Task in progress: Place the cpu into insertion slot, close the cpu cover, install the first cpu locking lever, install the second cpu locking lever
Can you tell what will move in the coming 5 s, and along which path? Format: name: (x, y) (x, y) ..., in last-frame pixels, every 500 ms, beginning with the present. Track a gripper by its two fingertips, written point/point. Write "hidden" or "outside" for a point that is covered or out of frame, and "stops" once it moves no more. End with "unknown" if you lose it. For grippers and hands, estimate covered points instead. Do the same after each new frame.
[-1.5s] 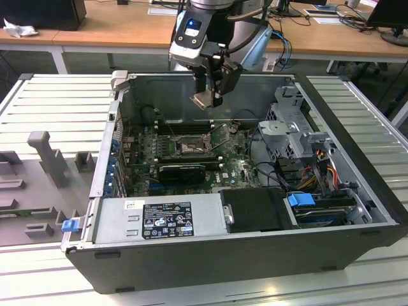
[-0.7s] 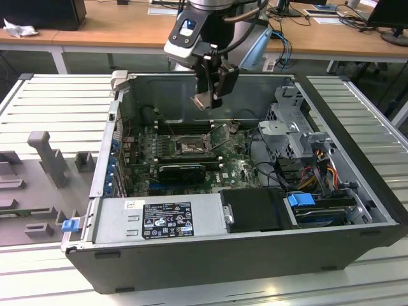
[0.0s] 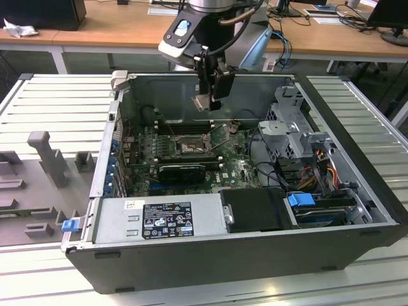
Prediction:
square silver CPU: (207, 102) (207, 103) (207, 104) (207, 108) (207, 112) (207, 117) (206, 119) (205, 121) (205, 123) (204, 125) (203, 126)
gripper: (214, 110)/(206, 97) (213, 111)/(207, 98) (213, 113)/(208, 99) (212, 116)/(208, 102) (210, 121)/(209, 107) (210, 125)/(208, 111) (209, 127)/(207, 113) (209, 129)/(206, 115) (208, 131)/(205, 117) (208, 133)/(205, 120) (207, 135)/(205, 121)

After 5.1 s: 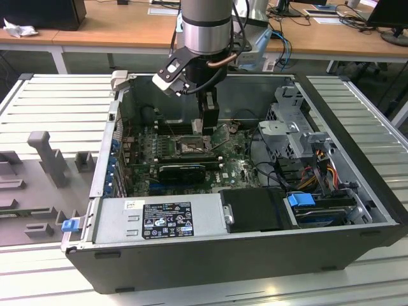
square silver CPU: (203, 126) (203, 127) (203, 128) (203, 128) (203, 128) (203, 128) (202, 130) (201, 131) (201, 131) (200, 133) (199, 135)
gripper: (207, 135)/(205, 121) (207, 136)/(205, 122) (207, 136)/(204, 122) (207, 136)/(204, 122) (207, 136)/(204, 123) (206, 137)/(204, 123) (206, 137)/(203, 123) (205, 139)/(202, 126) (205, 140)/(202, 126) (204, 140)/(202, 127) (202, 143)/(200, 130)

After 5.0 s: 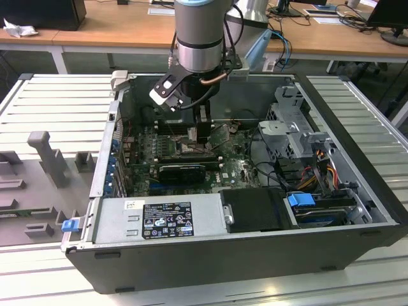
square silver CPU: (199, 135) (197, 137) (195, 139) (194, 141) (192, 143) stops
gripper: (202, 143)/(200, 130) (196, 146)/(195, 132) (195, 147)/(194, 134) (194, 151)/(193, 138) stops

